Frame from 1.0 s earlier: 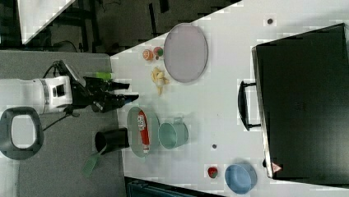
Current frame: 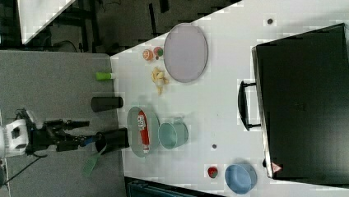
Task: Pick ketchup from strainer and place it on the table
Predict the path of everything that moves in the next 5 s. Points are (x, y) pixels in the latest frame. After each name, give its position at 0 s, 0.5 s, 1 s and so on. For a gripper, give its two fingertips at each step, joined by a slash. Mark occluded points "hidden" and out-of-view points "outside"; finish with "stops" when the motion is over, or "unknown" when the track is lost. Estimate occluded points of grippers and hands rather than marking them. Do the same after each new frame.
red ketchup bottle: (143, 130) (143, 130) (143, 130) (143, 130) (143, 130) (143, 127) (142, 125) (130, 120) (115, 115) (121, 105) (164, 87)
black robot gripper: (89, 124)/(100, 137) (99, 131)/(107, 139) (110, 138)/(115, 141) (125, 139)/(129, 140) (142, 138)/(146, 138) (143, 135)/(147, 135) (144, 131)/(148, 132) (131, 128)/(135, 128) (115, 123)/(119, 124) (119, 114)/(124, 116) (159, 98)/(166, 100)

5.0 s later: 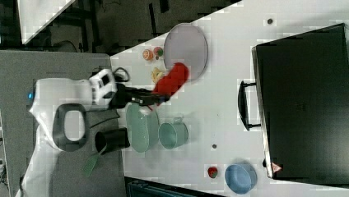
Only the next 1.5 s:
red ketchup bottle: (167, 86) (183, 94) (199, 103) (214, 111)
black robot gripper: (162, 97)/(169, 98) (179, 105)/(185, 106) (195, 113)/(201, 114) (211, 121)/(216, 122)

